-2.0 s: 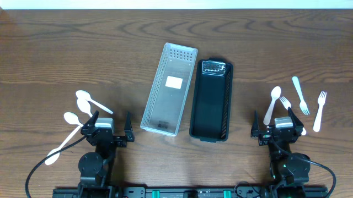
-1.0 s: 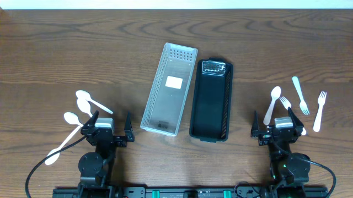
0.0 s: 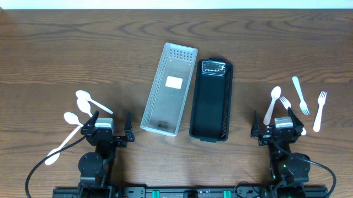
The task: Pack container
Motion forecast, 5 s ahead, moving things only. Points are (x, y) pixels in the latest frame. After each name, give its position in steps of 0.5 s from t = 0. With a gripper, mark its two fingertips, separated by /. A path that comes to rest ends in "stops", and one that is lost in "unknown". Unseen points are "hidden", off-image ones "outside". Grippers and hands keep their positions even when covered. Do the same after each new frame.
clear plastic basket: (169, 89) (169, 89) (169, 89) (169, 89) (171, 90) (174, 91) (176, 92) (172, 92) (168, 92) stops
robot's left gripper: (98, 112)/(128, 113) (105, 112)/(134, 115) (102, 104)/(132, 105) (121, 108)/(123, 108) (134, 98)/(134, 98) (143, 110)/(144, 110) (153, 123)/(153, 123) (149, 115)/(150, 115) (136, 105)/(139, 106) (105, 107)/(138, 117) (91, 113)/(124, 112)
robot's right gripper: (256, 112)/(288, 108) (247, 114)/(275, 109) (246, 105)/(275, 104) (251, 111)/(251, 111) (254, 117)/(254, 117) (248, 115)/(248, 115) (240, 108)/(240, 108) (224, 99)/(224, 99) (238, 97)/(242, 97) (262, 92)/(295, 96) (265, 92)/(292, 103)

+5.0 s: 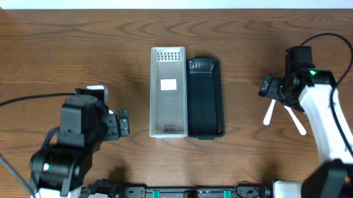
white plastic spoon: (272, 105) (272, 105) (272, 105) (271, 104) (270, 104) (259, 96) (233, 77) (203, 100) (200, 104) stops
robot's right gripper: (265, 92)/(292, 103) (262, 97)/(287, 107) (262, 101)/(282, 109) (264, 99)/(279, 105) (268, 100)/(273, 102) (270, 104)/(271, 104) (237, 67)/(239, 67) (199, 94)/(203, 94) (220, 67)/(245, 65) (291, 86)/(323, 85) (278, 96)/(302, 90)

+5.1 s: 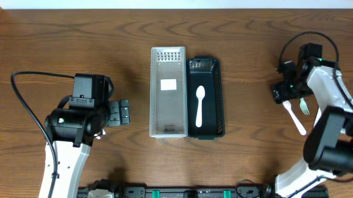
white plastic fork: (293, 115) (293, 115) (292, 115) (291, 115) (289, 115) (267, 91) (228, 77) (207, 97) (205, 103) stops
robot's right gripper: (276, 99)/(297, 93) (273, 107)/(292, 103) (278, 108)/(294, 105) (282, 106)/(290, 105) (284, 104)/(288, 103) (274, 86)/(279, 85) (213, 59)/(219, 59) (202, 88)/(207, 88) (203, 67)/(230, 64) (308, 49)/(342, 51) (299, 80)/(322, 83)

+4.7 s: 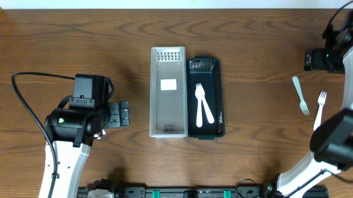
pale teal plastic fork: (301, 96) (301, 96) (301, 96) (301, 96) (299, 96) (297, 91) (270, 69) (219, 59) (201, 91) (204, 95) (205, 95)
robot's right gripper: (307, 67)/(335, 69) (295, 86)/(315, 88) (290, 96)/(309, 98) (294, 97)/(305, 98) (298, 97)/(302, 98) (298, 97)/(300, 98) (277, 54)/(279, 54) (206, 67)/(208, 67) (193, 93)/(208, 90) (263, 36)/(290, 41) (325, 73)/(350, 85)

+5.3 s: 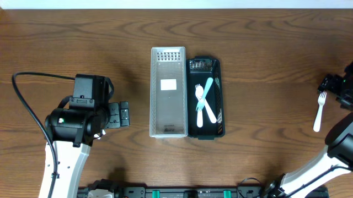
white plastic fork: (320, 111) (320, 111) (320, 111) (320, 111) (320, 111) (313, 102) (272, 73) (208, 74) (202, 96) (202, 99) (201, 101)
robot's left gripper: (92, 113)/(123, 112) (92, 113)/(123, 112) (92, 113)/(123, 112) (92, 113)/(123, 112) (92, 113)/(123, 112) (92, 113)/(123, 112) (92, 113)/(123, 112) (92, 113)/(123, 112) (92, 114)/(123, 113) (90, 118)/(122, 117) (43, 139)/(65, 109)
robot's right gripper: (319, 93)/(341, 106) (314, 98)/(335, 111) (311, 101)/(331, 113) (315, 104)/(328, 111) (320, 107)/(323, 108) (314, 107)/(316, 108) (261, 51)/(263, 52) (200, 73)/(202, 72) (196, 90)/(206, 88) (198, 70)/(211, 68) (283, 47)/(310, 53)

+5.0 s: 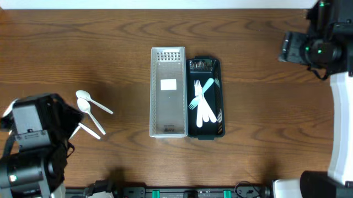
white plastic spoon: (62, 146) (62, 146) (62, 146) (62, 146) (63, 146) (65, 146) (67, 146) (67, 144) (72, 121) (115, 105) (141, 95)
robot's left gripper: (43, 139)/(65, 109) (47, 155)/(39, 125) (59, 157)/(50, 135) (64, 158)/(56, 135) (64, 158)/(56, 135) (63, 154)/(60, 143) (63, 151)/(63, 149) (63, 151)/(63, 150) (67, 108)/(67, 107) (137, 91)/(138, 91) (138, 87)/(138, 87)
robot's right gripper: (283, 47)/(310, 53) (276, 70)/(298, 76) (275, 72)/(297, 78) stops

